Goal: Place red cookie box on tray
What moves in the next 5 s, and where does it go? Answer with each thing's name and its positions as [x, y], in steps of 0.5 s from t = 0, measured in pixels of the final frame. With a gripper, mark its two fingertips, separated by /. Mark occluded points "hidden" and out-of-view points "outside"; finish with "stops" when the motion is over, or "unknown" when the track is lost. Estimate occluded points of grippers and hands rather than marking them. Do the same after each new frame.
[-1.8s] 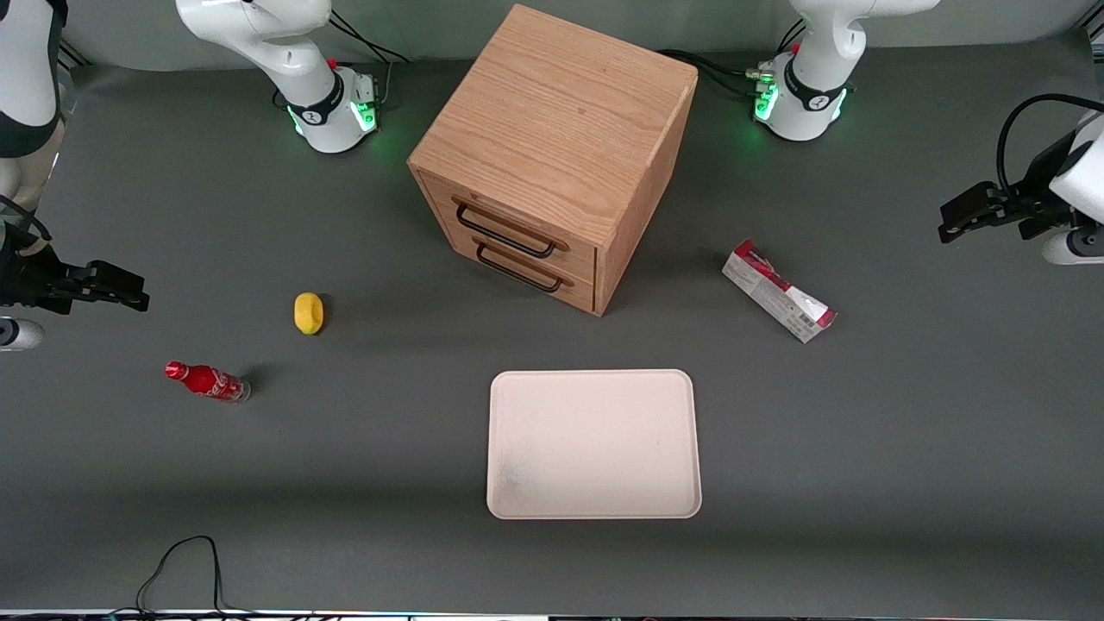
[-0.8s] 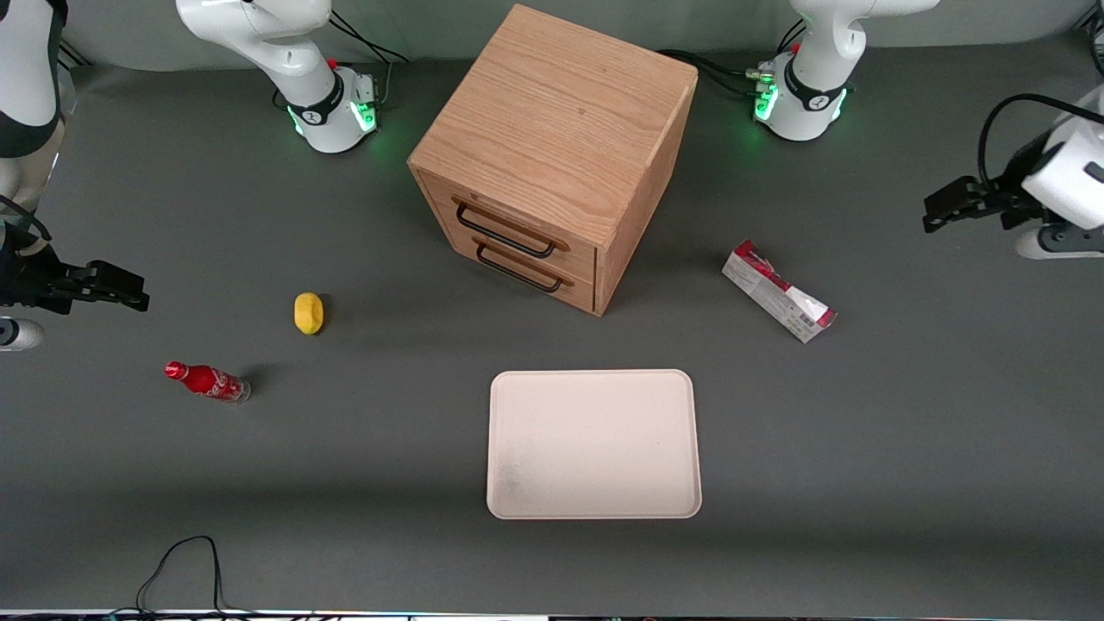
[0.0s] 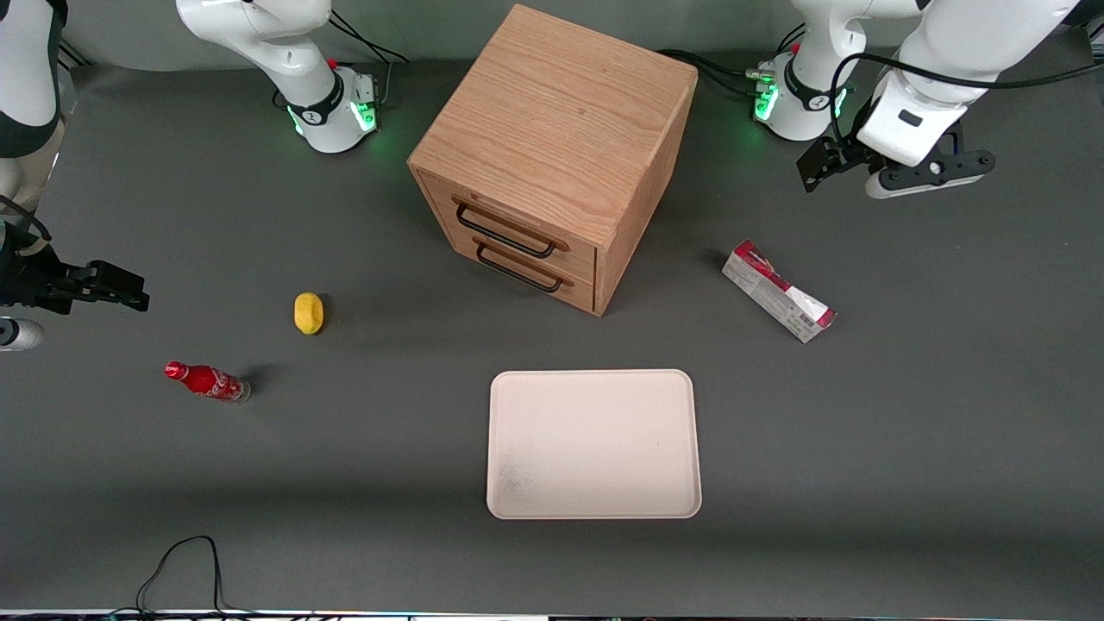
red and white cookie box: [778, 291] [778, 291] [778, 291] [778, 291] [778, 291] [778, 291] [777, 293] [799, 278] [841, 245] [883, 213] [875, 257]
gripper: [808, 187]/[869, 175] [831, 217]/[867, 176] [819, 249]/[841, 207] [790, 284]/[810, 247] [776, 304]/[795, 269] [771, 307]/[792, 274] [775, 299]/[781, 289] [785, 290]/[785, 290] [825, 256]/[826, 255] [889, 200]/[890, 199] [888, 247]/[889, 246]

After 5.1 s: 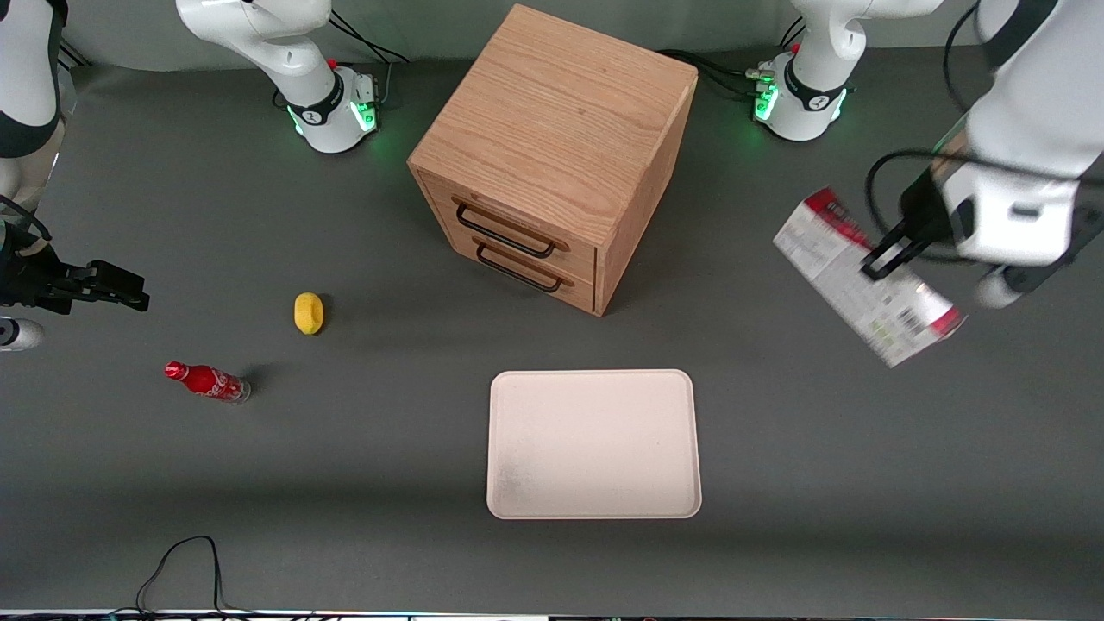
red and white cookie box: [868, 278] [779, 345] [719, 362] [700, 415] [683, 430] [674, 434] stops
gripper: [864, 278]/[866, 277] [778, 349]/[779, 348] [719, 360]/[721, 360] [701, 417]/[703, 417] [684, 432]/[685, 432] [673, 438]/[675, 438] [662, 438]/[690, 439] [671, 413]/[728, 408] [706, 333]/[777, 327] [805, 296]/[881, 285] [893, 283]/[968, 276]

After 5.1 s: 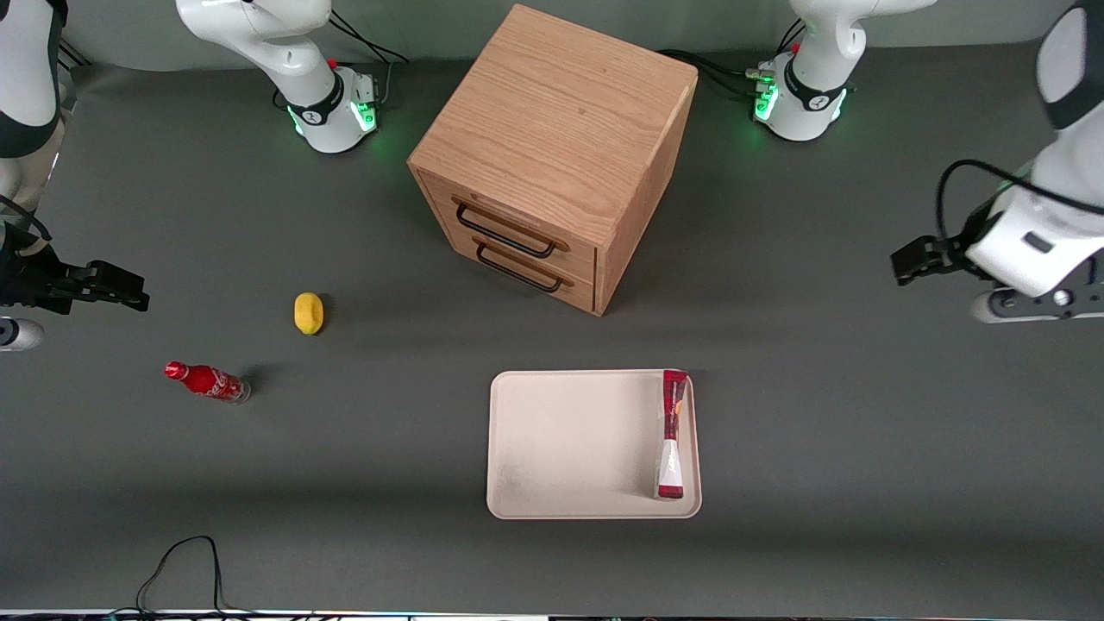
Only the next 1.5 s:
gripper: [902, 278]/[977, 272] [967, 262]/[1044, 257] [954, 259]/[1031, 256] [945, 250]/[1020, 248]

